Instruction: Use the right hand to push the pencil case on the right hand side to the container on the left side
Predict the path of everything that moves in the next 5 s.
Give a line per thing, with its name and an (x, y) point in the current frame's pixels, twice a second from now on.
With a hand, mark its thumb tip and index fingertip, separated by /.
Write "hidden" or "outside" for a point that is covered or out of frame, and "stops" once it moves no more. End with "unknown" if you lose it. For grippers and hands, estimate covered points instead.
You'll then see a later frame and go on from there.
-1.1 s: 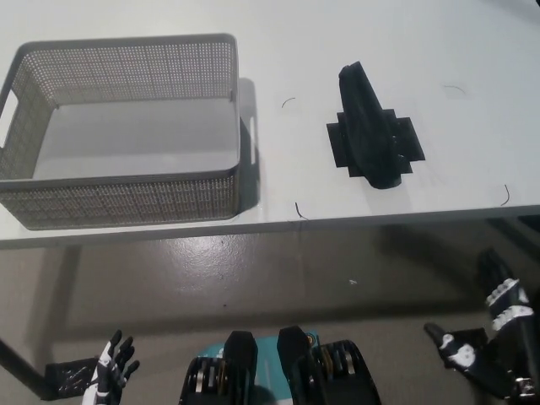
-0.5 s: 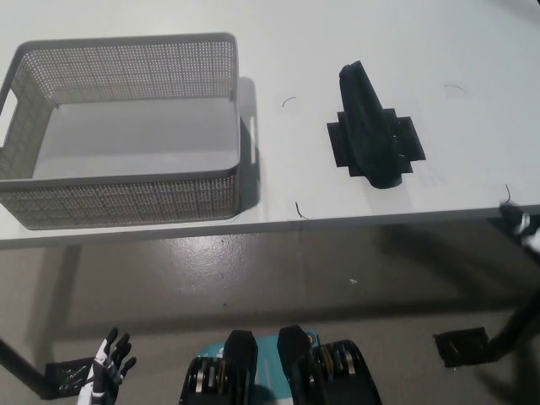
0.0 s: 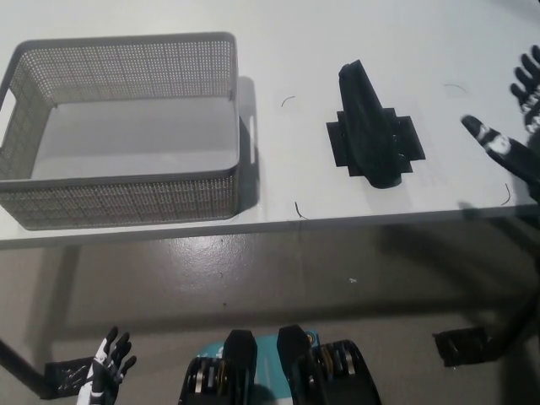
black pencil case: (370, 126) (370, 126) (370, 126) (349, 129) (302, 132) (266, 137) stops
left robot hand: (99, 364)/(115, 328) (100, 363)/(117, 326) (100, 362)/(118, 324) (99, 363)/(119, 319) (93, 363)/(116, 312) (92, 357)/(117, 302) (87, 354)/(116, 297) (87, 354)/(115, 296) (90, 354)/(117, 297) (88, 349)/(113, 292) (80, 340)/(105, 283)
right robot hand: (463, 119)/(535, 46) (422, 79)/(471, 43) (383, 72)/(422, 51) (341, 86)/(372, 71) (307, 102)/(332, 88) (269, 116)/(294, 101) (272, 92)/(298, 77) (305, 82)/(335, 56) (403, 184)/(435, 145) (445, 278)/(477, 222) (447, 350)/(478, 275)

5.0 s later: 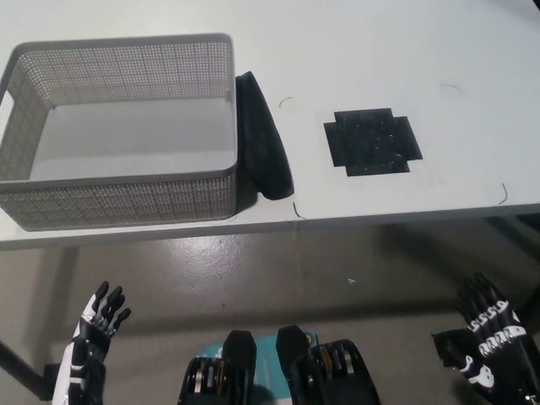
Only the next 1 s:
left robot hand: (80, 340)/(105, 283) (72, 363)/(94, 308) (73, 363)/(96, 308)

